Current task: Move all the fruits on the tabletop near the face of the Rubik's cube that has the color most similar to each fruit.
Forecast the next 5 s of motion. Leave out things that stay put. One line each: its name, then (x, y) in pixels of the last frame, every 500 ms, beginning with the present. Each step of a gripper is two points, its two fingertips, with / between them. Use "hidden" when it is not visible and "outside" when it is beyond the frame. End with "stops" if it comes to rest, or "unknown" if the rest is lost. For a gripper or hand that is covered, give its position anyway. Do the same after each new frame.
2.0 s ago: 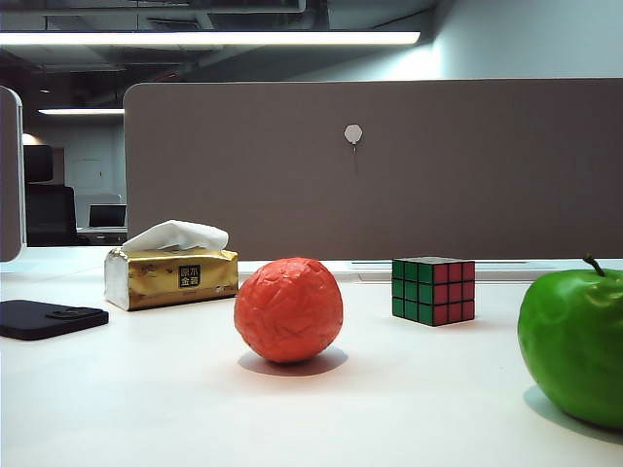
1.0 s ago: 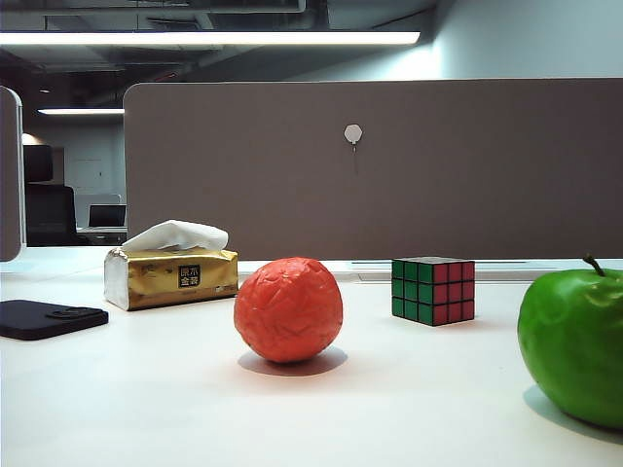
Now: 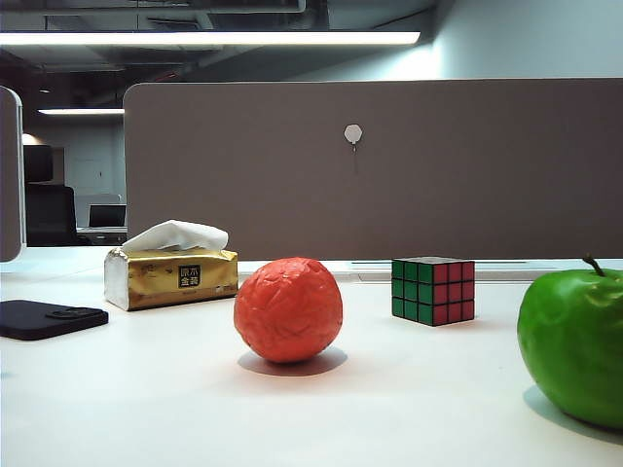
green apple: (600, 349) (600, 349) (600, 349) (600, 349) (600, 349) (600, 349) (600, 349) (600, 349) (578, 343) (518, 326) (458, 309)
robot's left gripper: outside outside outside outside outside (145, 58)/(145, 58) stops
robot's right gripper: outside outside outside outside outside outside outside outside outside (585, 317)/(585, 317) (521, 317)/(521, 317)

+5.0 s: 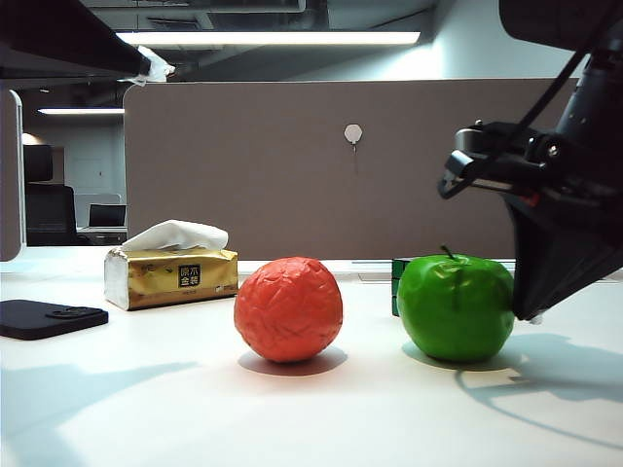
green apple: (457, 308) (438, 305) (418, 301) (400, 296) (394, 295) (393, 294) (391, 292) stops
robot's left gripper: (143, 60)/(143, 60) (142, 65)/(142, 65) (142, 68)/(142, 68) (141, 72)/(141, 72) (141, 75)/(141, 75) (141, 75)/(141, 75) (141, 75)/(141, 75) (141, 75)/(141, 75) (141, 74)/(141, 74) outside outside
robot's right gripper: (521, 318)/(521, 318) (487, 306)/(487, 306) (463, 321)/(463, 321) (433, 291)/(433, 291) (414, 286)/(414, 286) (396, 290)/(396, 290) (394, 297)/(394, 297) (396, 301)/(396, 301) (397, 182)/(397, 182) (606, 12)/(606, 12) outside

